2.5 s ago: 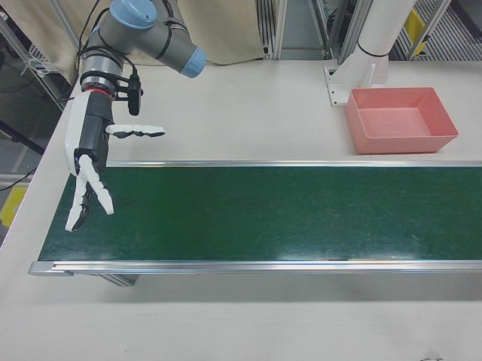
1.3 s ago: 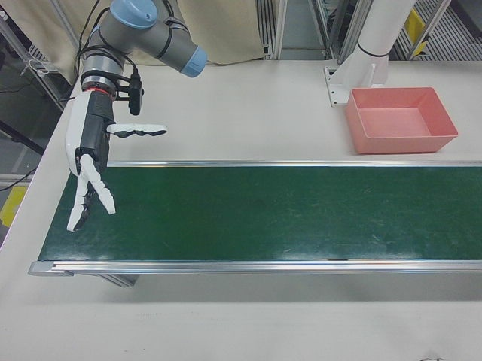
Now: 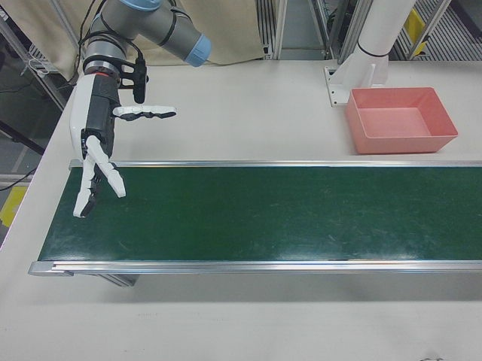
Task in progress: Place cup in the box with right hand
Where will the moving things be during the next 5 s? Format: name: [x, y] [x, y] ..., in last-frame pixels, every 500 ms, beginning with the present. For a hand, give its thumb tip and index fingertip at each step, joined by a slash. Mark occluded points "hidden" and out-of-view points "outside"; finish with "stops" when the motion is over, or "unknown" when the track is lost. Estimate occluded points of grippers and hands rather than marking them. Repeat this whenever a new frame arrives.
five-fingered robot hand: [176, 113]/[123, 196] [176, 104]/[122, 185] [176, 94]/[121, 174] [164, 86]/[104, 163] [155, 82]/[92, 158] [153, 80]/[88, 157] [150, 73]/[83, 152] [151, 73]/[82, 153] [163, 83]/[98, 165] [174, 94]/[115, 177] [186, 104]/[131, 190]

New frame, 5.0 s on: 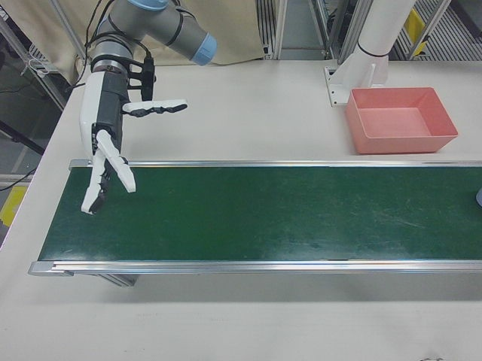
blue plastic cup: [480, 196] [477, 192] [470, 189] [457, 188] [443, 187] [426, 187] [408, 187] [392, 187] [375, 187] [358, 187] [342, 187]
five-fingered robot hand: [187, 105]/[133, 191] [211, 123]/[173, 210] [225, 140]/[197, 224] [222, 154]/[194, 229] [219, 168]/[190, 235] [239, 155]/[211, 240] [249, 155]/[224, 241] [260, 156]/[240, 240] [266, 156]/[249, 238] [271, 156]/[254, 237] [280, 159]/[264, 235]

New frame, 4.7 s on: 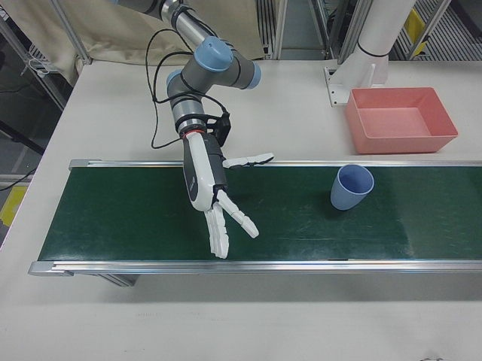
blue plastic cup: [352, 187] [336, 187] [320, 186] [304, 186] [289, 186] [299, 171] [308, 157] [353, 130] [374, 113] [383, 99] [392, 91]
five-fingered robot hand: [273, 156]/[256, 236] [284, 161]/[269, 235] [293, 163]/[281, 233] [301, 162]/[291, 231] [308, 162]/[301, 228] [319, 152]/[319, 210] [330, 142]/[336, 191] [373, 114]/[391, 159] [390, 97]/[413, 136] [397, 84]/[421, 118] [402, 75]/[426, 104]

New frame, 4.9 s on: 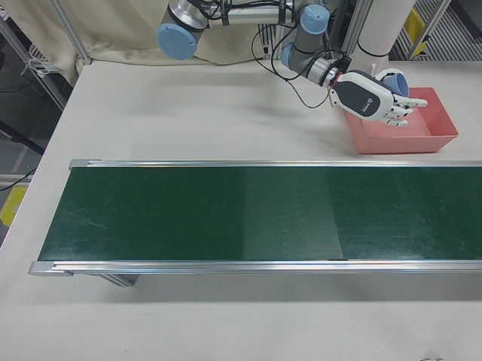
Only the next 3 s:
blue plastic cup: [392, 88] [392, 107] [402, 119] [419, 128] [426, 134] stops
five-fingered robot hand: [403, 74]/[427, 103] [399, 79]/[422, 109] [407, 73]/[431, 104] [423, 59]/[452, 91] [393, 81]/[424, 105] [269, 138]/[266, 175] [145, 194]/[107, 245]

